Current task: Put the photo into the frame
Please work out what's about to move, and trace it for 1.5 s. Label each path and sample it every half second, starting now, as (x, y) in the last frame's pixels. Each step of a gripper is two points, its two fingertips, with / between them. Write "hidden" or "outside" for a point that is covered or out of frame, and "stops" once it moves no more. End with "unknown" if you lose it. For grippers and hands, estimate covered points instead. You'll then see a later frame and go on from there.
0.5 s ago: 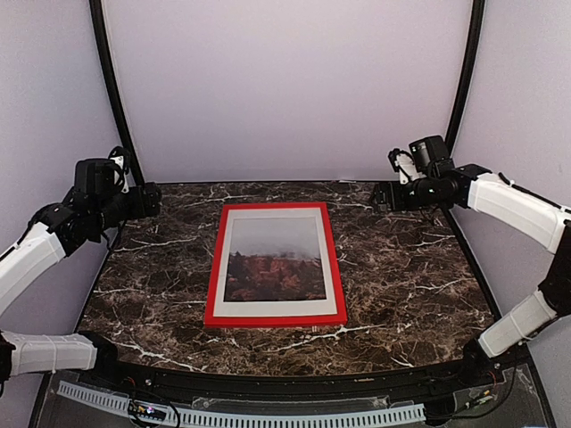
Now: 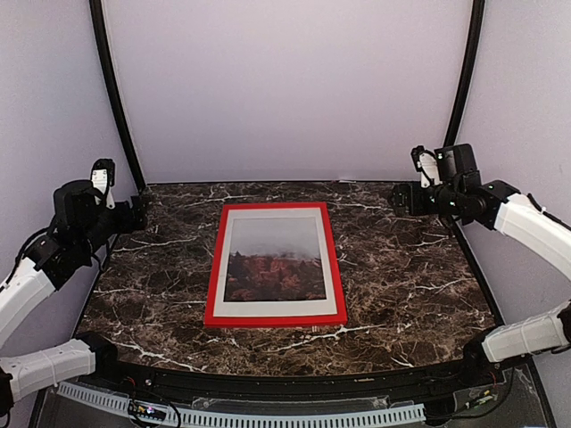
robot's left gripper: (111, 201)/(147, 199) (97, 205)/(132, 203) (103, 207)/(138, 208) (103, 207)/(139, 209)
robot's right gripper: (389, 198)/(421, 196) (409, 199)/(443, 197) stops

